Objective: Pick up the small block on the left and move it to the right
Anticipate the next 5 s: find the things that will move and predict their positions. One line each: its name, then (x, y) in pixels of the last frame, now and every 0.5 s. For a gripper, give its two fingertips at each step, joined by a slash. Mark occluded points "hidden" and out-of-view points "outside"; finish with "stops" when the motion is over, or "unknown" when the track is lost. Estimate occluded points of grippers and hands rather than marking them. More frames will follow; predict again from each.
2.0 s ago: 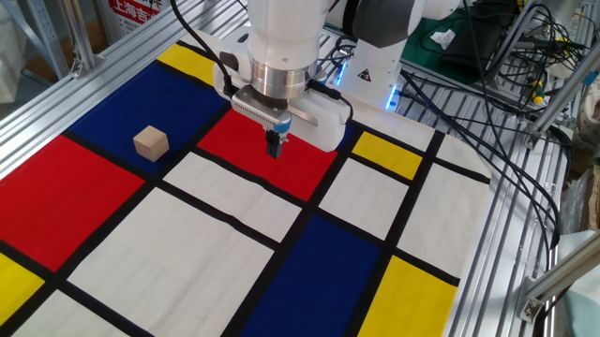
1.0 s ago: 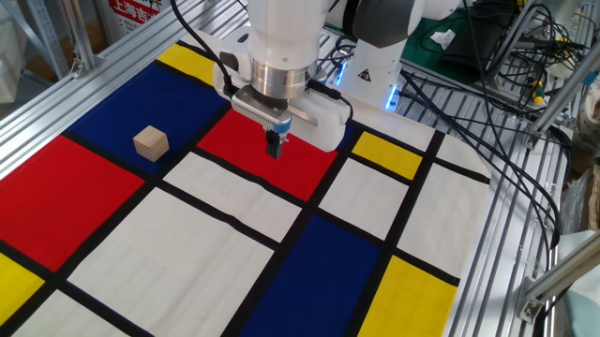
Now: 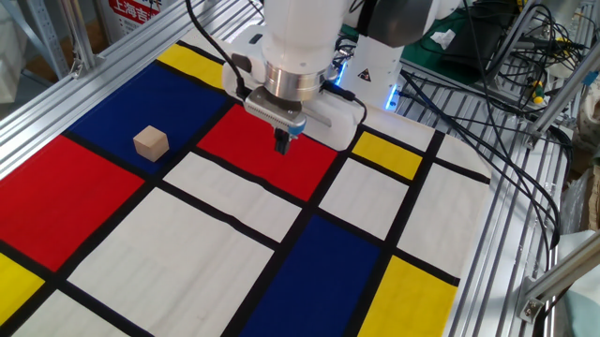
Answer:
robot gripper: (277, 152)/(283, 154) (266, 153)/(272, 156) (252, 155)/(257, 158) (237, 157)/(243, 160) (219, 146)/(225, 149) (200, 132)/(205, 135) (193, 129)/(198, 132) (190, 130)/(196, 133) (184, 129)/(193, 134) (174, 126)/(190, 134) (165, 122)/(186, 133)

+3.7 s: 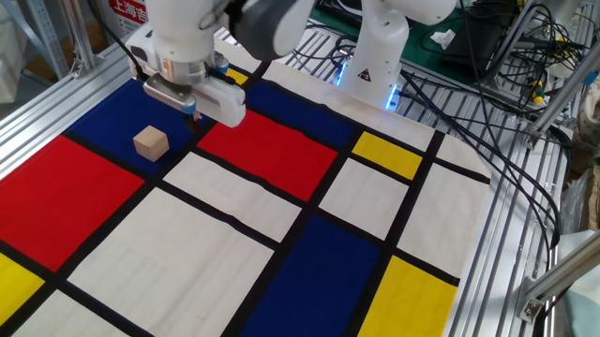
robot gripper: (189, 131)/(195, 134) (180, 128)/(192, 134) (170, 124)/(188, 134) (161, 121)/(185, 133) (151, 118)/(182, 133) (142, 114)/(178, 133) (137, 113)/(177, 134) (139, 116)/(179, 136) (139, 116)/(177, 137) (135, 118)/(172, 140) (129, 121)/(166, 143)

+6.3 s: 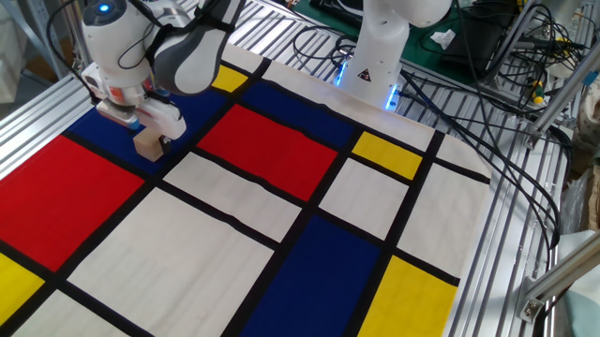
robot gripper: (132, 131)/(167, 153) (132, 131)/(167, 153) (132, 131)/(167, 153) (132, 131)/(167, 153) (132, 131)/(167, 153) (132, 131)/(167, 153) (134, 132)/(166, 152) (137, 135)/(163, 151) (140, 137)/(161, 151) (140, 137)/(161, 151) (146, 136)/(167, 150)

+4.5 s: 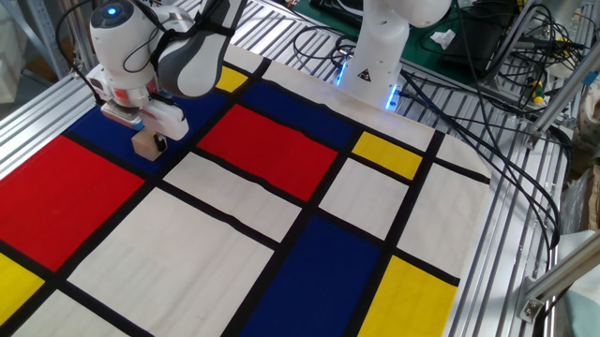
small wooden cube: (149, 143) (155, 143) (161, 142) (172, 145) (193, 151) (197, 153) (197, 153) (197, 153) (200, 154) (217, 162) (242, 171)
robot gripper: (140, 137)/(161, 151) (146, 136)/(167, 150) (151, 136)/(174, 150) (162, 139)/(185, 152) (182, 146)/(206, 159) (187, 147)/(209, 160) (186, 148)/(210, 160) (186, 149)/(211, 159) (189, 150)/(214, 161) (205, 158)/(231, 169) (230, 167)/(256, 179)

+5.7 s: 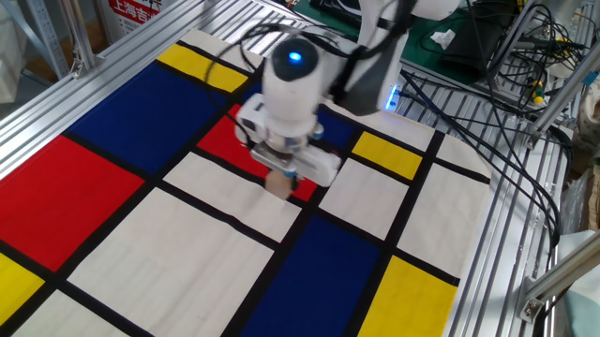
small wooden cube: (280, 183) (294, 189) (302, 193) stops
robot gripper: (269, 179)/(293, 191) (283, 185)/(308, 197) (291, 188)/(316, 200) stops

